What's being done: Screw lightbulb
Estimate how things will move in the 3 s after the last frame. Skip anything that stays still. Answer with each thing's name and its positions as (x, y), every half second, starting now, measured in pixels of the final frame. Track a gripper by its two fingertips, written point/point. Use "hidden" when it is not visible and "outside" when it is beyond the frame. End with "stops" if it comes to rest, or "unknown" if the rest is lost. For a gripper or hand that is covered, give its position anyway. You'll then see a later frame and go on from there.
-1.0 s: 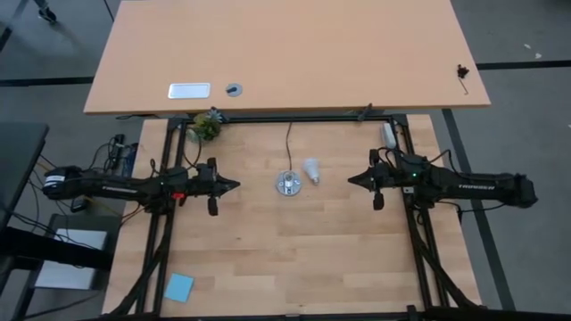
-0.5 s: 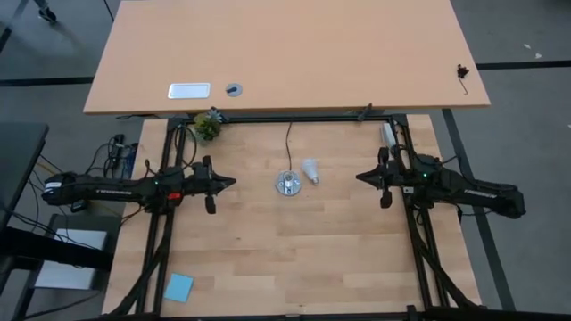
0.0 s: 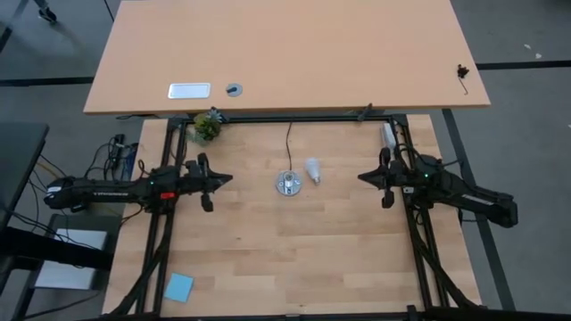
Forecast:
robot's right gripper: (358, 177)/(358, 177) (357, 176)/(357, 175) (357, 176)/(357, 176) (357, 167)/(358, 166) stops

